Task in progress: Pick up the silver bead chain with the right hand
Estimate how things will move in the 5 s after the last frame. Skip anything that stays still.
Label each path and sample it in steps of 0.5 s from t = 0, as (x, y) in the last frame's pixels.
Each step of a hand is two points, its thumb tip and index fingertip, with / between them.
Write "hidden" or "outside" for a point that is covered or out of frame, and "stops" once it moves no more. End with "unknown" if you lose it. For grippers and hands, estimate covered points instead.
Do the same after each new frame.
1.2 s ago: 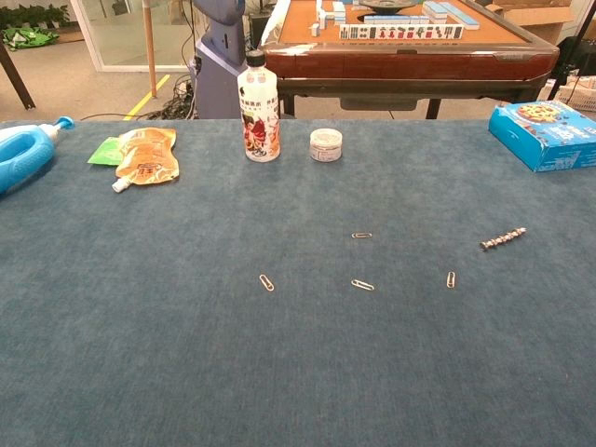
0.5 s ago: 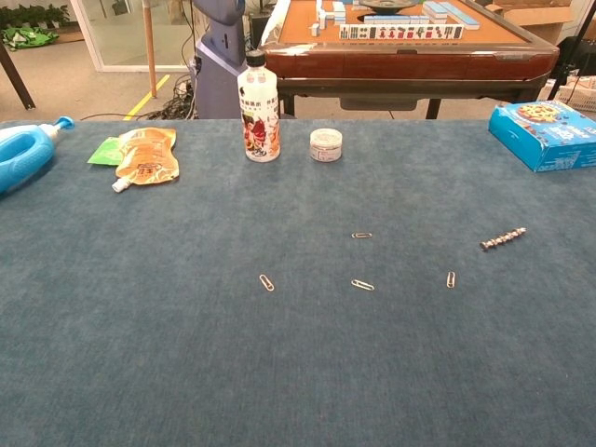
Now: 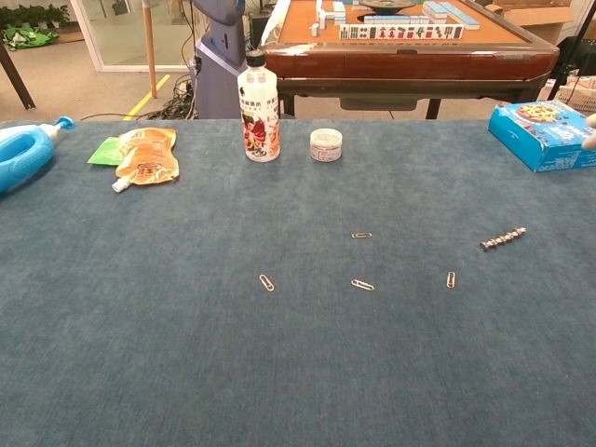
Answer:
right robot hand: (594, 223)/(583, 145) outside (594, 206)/(594, 165) (592, 223)/(584, 194) (575, 235)/(557, 213) (554, 236)/(537, 216) (541, 237)/(524, 219) (526, 237)/(511, 218) (521, 238)/(513, 226) (517, 239)/(510, 229) (510, 228)/(506, 219)

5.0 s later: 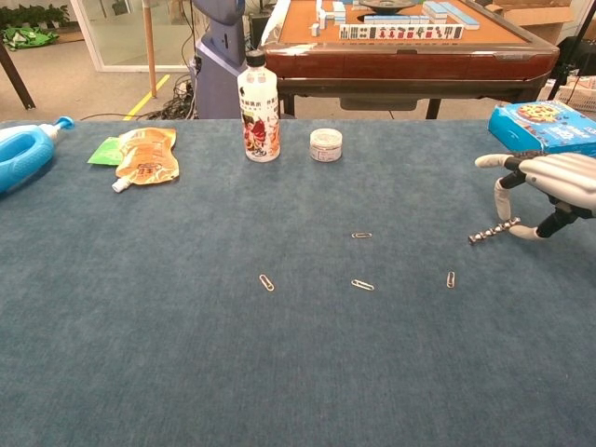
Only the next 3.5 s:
silver bead chain: (495, 230) (494, 212) (499, 229) (498, 248) (486, 255) (492, 241) (504, 259) (506, 265)
metal paper clip: (451, 279) (451, 279) (451, 279) (451, 279) (453, 275) (465, 257) (477, 269) (479, 273)
right robot hand: (510, 228)/(506, 219) (511, 209)/(506, 200) (518, 225)/(512, 215) (516, 244)/(510, 233) (506, 250)/(498, 238) (513, 237)/(506, 224) (538, 250)/(490, 182) (585, 237)/(565, 154)

